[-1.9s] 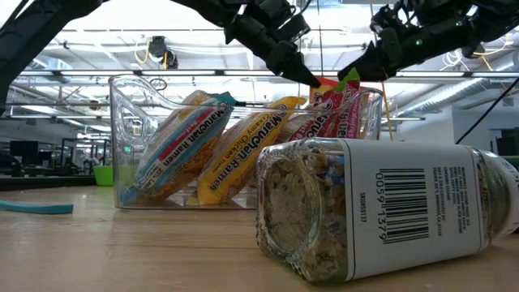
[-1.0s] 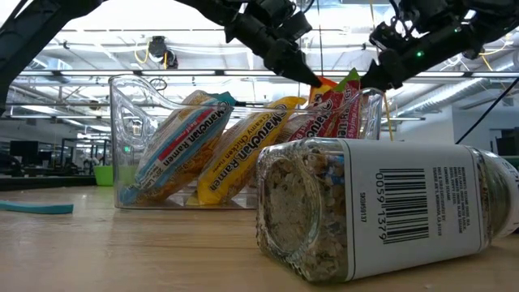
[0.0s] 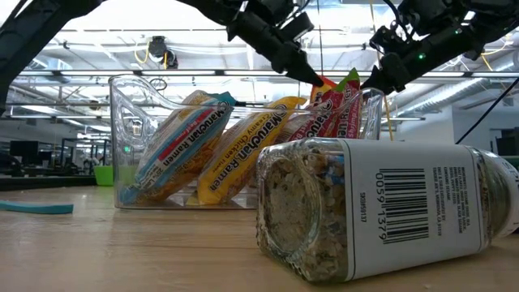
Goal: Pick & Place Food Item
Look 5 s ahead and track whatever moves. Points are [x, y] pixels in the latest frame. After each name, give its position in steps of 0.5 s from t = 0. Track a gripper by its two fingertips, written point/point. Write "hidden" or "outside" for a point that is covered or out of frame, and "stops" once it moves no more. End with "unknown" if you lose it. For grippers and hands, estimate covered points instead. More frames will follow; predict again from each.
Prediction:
orange ramen packet: [334, 113] [335, 119] [331, 104] [324, 89] [316, 87] [316, 86] [316, 87] [317, 87] [318, 88] [304, 78] [282, 63]
robot's left gripper: [320, 81]/[320, 81] [317, 75]/[317, 75] [321, 52]/[322, 52] [327, 51]/[329, 49] [311, 66]/[315, 67] [313, 65]/[314, 66] [313, 64]/[315, 65] [313, 62]/[317, 64] [317, 59]/[318, 60] [316, 61]/[316, 61] [295, 65]/[295, 65]
robot's right gripper: [349, 100]/[349, 100] [348, 99]/[348, 99] [341, 84]/[341, 84] [332, 57]/[332, 57] [323, 57]/[323, 57] [324, 58]/[324, 58] [324, 60]/[324, 60] [324, 60]/[324, 60] [324, 60]/[324, 60] [324, 59]/[324, 59] [330, 54]/[332, 55]

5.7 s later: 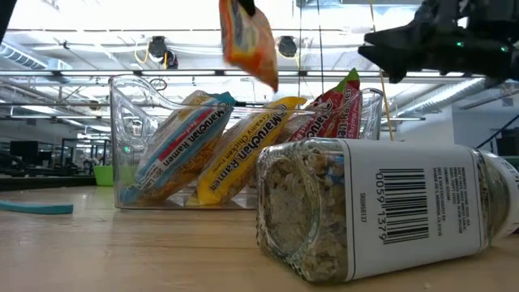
orange ramen packet: [250, 41] [230, 39] [210, 38] [204, 45] [208, 39] [184, 8] [176, 35] [169, 62] [167, 89] [185, 113] [161, 109]
clear plastic bin: [246, 148] [246, 148] [246, 148] [246, 148] [246, 148] [246, 148] [246, 148] [246, 148] [246, 148] [246, 148] [218, 146]
blue ramen packet: [178, 148] [178, 148] [178, 148] [178, 148] [178, 148] [178, 148] [178, 148] [178, 148] [178, 152] [179, 156] [155, 155]
yellow ramen packet: [247, 151] [247, 151] [247, 151] [247, 151] [247, 151] [247, 151] [247, 151] [247, 151] [247, 151] [255, 151] [235, 151]
dark red ramen packet: [313, 138] [313, 138] [313, 138] [313, 138] [313, 138] [313, 138] [313, 138] [313, 138] [313, 138] [313, 138] [294, 139]
robot's left gripper: [254, 20]/[254, 20] outside outside [204, 11]/[204, 11] [210, 13]/[210, 13] outside [166, 23]/[166, 23] [176, 46]/[176, 46] [183, 77]/[183, 77] [215, 103]/[215, 103] [206, 108]/[209, 108]
robot's right gripper: [361, 40]/[356, 50] [393, 33]/[379, 51] [403, 39]/[388, 53] [386, 51]/[375, 62] [379, 49]/[371, 57] [375, 53]/[368, 61] [375, 54]/[368, 62] [375, 57]/[369, 65] [379, 52]/[370, 62] [376, 60]/[367, 69] [376, 62]/[367, 70]

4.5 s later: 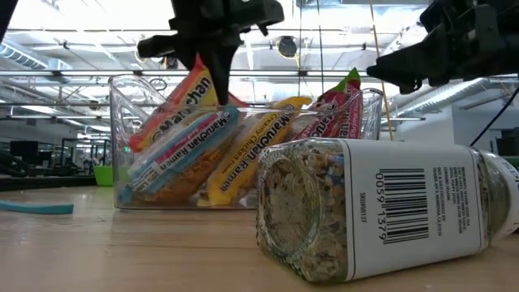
orange ramen packet: [185, 113] [161, 109] [166, 107] stops
clear plastic bin: [246, 148] [218, 146] stops
blue ramen packet: [179, 156] [155, 155] stops
yellow ramen packet: [255, 151] [235, 151] stops
dark red ramen packet: [313, 138] [294, 139] stops
robot's left gripper: [215, 103]/[215, 103] [206, 108]/[209, 108] [225, 114]/[239, 111] [222, 60]/[236, 52] [170, 24]/[180, 23] [165, 31]/[171, 24] [176, 50]/[178, 39] [163, 61]/[155, 46] [169, 50]/[164, 34] [131, 41]/[119, 13] [14, 97]/[17, 74]
robot's right gripper: [376, 60]/[367, 69] [376, 62]/[367, 70] [376, 62]/[368, 71] [376, 68]/[368, 75] [375, 63]/[367, 71] [367, 65]/[362, 73] [367, 66]/[362, 74] [366, 64]/[362, 72] [364, 64]/[361, 71] [364, 64]/[361, 71] [366, 77]/[362, 84]

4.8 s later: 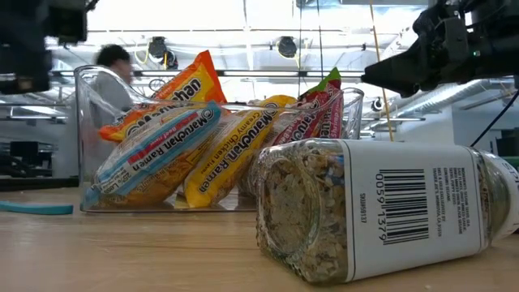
orange ramen packet: [168, 106] [168, 106] [168, 106] [168, 106] [168, 106] [168, 106] [168, 106] [168, 106] [168, 106] [190, 112] [212, 118]
teal spoon: [23, 207] [22, 206] [21, 205] hidden hidden hidden hidden [2, 165] [89, 42] [154, 40] [219, 38]
clear plastic bin: [218, 146] [218, 146] [218, 146] [218, 146] [218, 146] [218, 146] [218, 146] [218, 146] [218, 146] [236, 148] [253, 149]
blue ramen packet: [155, 155] [155, 155] [155, 155] [155, 155] [155, 155] [155, 155] [155, 155] [155, 155] [155, 155] [173, 156] [191, 158]
yellow ramen packet: [235, 151] [235, 151] [235, 151] [235, 151] [235, 151] [235, 151] [235, 151] [235, 151] [235, 151] [249, 152] [262, 152]
dark red ramen packet: [294, 139] [294, 139] [294, 139] [294, 139] [294, 139] [294, 139] [294, 139] [294, 139] [294, 139] [307, 139] [321, 139]
robot's left gripper: [61, 74]/[56, 48] outside/[6, 98] outside outside outside outside outside outside [92, 37]/[92, 36] [201, 23]/[201, 23] [242, 21]/[242, 21]
robot's right gripper: [365, 69]/[361, 76] [368, 89]/[364, 95] [375, 94]/[368, 101] [378, 92]/[371, 100] [378, 91]/[371, 100] [378, 92]/[371, 100] [378, 93]/[371, 101] [376, 90]/[369, 97] [367, 38]/[360, 48] [308, 14]/[306, 22] [281, 21]/[280, 33]

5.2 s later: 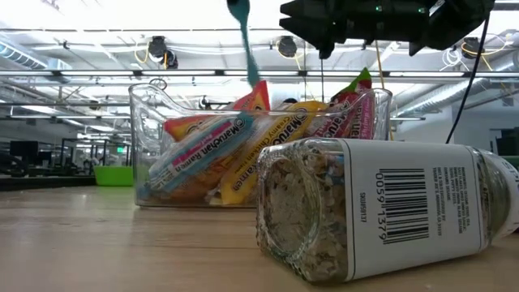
teal spoon: [245, 37] [270, 47] [284, 41] [290, 37] [295, 34] [305, 31] [329, 34] [328, 33] [321, 32] [317, 32] [310, 42]
robot's left gripper: [237, 7]/[237, 7] [259, 9]/[259, 9] [270, 1]/[270, 0] outside outside [249, 4]/outside [290, 17]/[298, 4] [315, 41]/[324, 27] [316, 41]/[323, 29] [318, 35]/[319, 35] [315, 44]/[315, 44]
robot's right gripper: [282, 13]/[281, 25] outside/[278, 14] [279, 2]/[278, 16] [278, 9]/[278, 10] [278, 14]/[278, 14] outside [339, 2]/[339, 2] [324, 4]/[324, 4] outside outside outside/[322, 3]

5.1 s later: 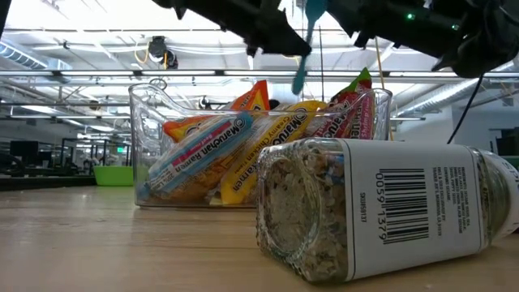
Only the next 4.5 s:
teal spoon: [308, 44] [251, 58] hidden hidden hidden hidden hidden hidden hidden hidden
robot's left gripper: [311, 49]/[311, 48] [251, 62]/[252, 62] [239, 96]/[239, 96] [247, 124]/[247, 124] [241, 159]/[241, 159] [234, 175]/[234, 176] [234, 175]/[234, 176] [236, 134]/[237, 136] [234, 40]/[234, 33] [207, 70]/[207, 63]
robot's right gripper: outside/[323, 3] [323, 44]/[328, 48] [341, 94]/[339, 100] [350, 110]/[348, 118] [351, 103]/[348, 111] stops

